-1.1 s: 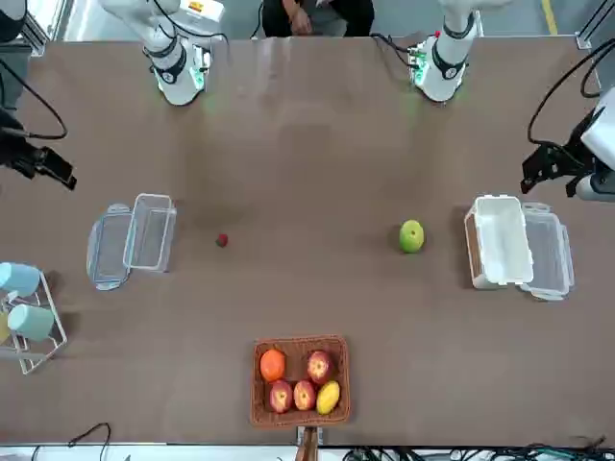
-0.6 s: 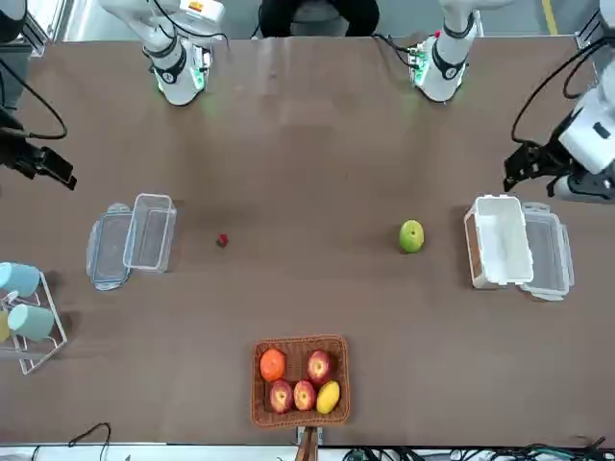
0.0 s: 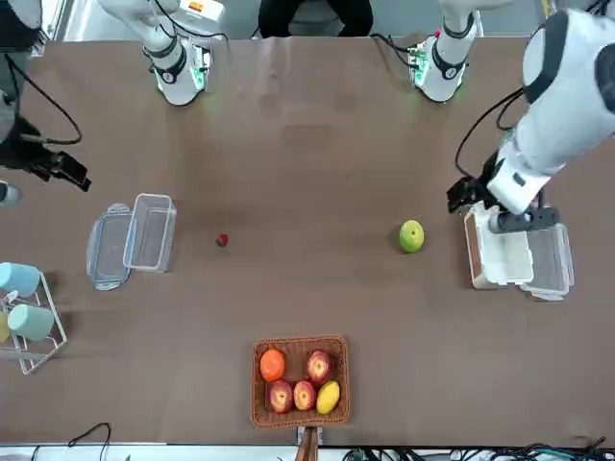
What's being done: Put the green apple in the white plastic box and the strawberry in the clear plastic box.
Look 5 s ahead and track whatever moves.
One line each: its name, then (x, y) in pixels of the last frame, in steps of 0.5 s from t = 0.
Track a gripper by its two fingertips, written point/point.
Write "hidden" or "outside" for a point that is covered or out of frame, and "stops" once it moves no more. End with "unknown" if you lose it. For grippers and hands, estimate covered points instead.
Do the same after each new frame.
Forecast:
green apple: (411, 236) (411, 236) (411, 236) (411, 236) (412, 237) (423, 238) (464, 227) (505, 232) (501, 237) (498, 239) (494, 232)
left gripper: (90, 182)/(86, 191) (164, 206)/(160, 218) (222, 224)/(215, 235) (237, 233)/(222, 244) (238, 229)/(220, 242) (240, 229)/(222, 240) (237, 233)/(221, 242) (233, 236)/(219, 244) (230, 238)/(218, 244) (227, 239)/(216, 244) (218, 237)/(208, 242)
right gripper: (449, 203)/(452, 212) (421, 212)/(427, 222) (405, 224)/(418, 234) (397, 232)/(418, 246) (397, 237)/(418, 248) (408, 239)/(431, 245) (447, 234)/(471, 234) (490, 240)/(512, 241) (487, 245)/(510, 245) (490, 245)/(508, 248) (504, 231)/(510, 238)

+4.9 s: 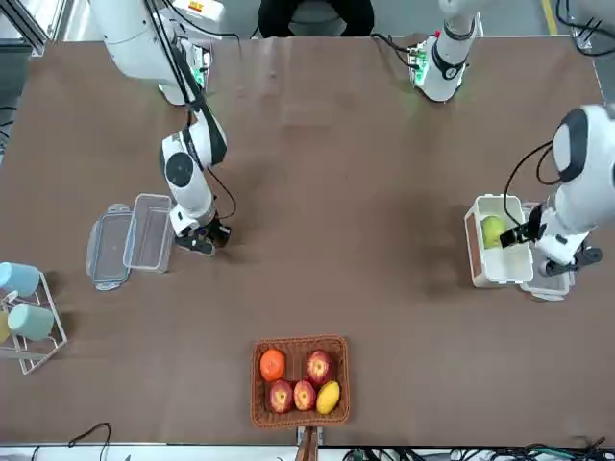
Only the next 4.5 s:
small red strawberry: (219, 239) (182, 227) (158, 223) (148, 227) (148, 232) (152, 234) stops
left gripper: (226, 239)/(215, 244) (188, 227)/(179, 232) (164, 224)/(155, 228) (154, 228)/(144, 232) (152, 230)/(143, 236) (153, 226)/(146, 234) (155, 223)/(148, 233) (145, 216)/(142, 229) (128, 202)/(125, 215) (107, 184)/(103, 194)
right gripper: (501, 239)/(507, 246) (516, 199)/(519, 208) (522, 178)/(525, 188) (520, 172)/(524, 183) stops

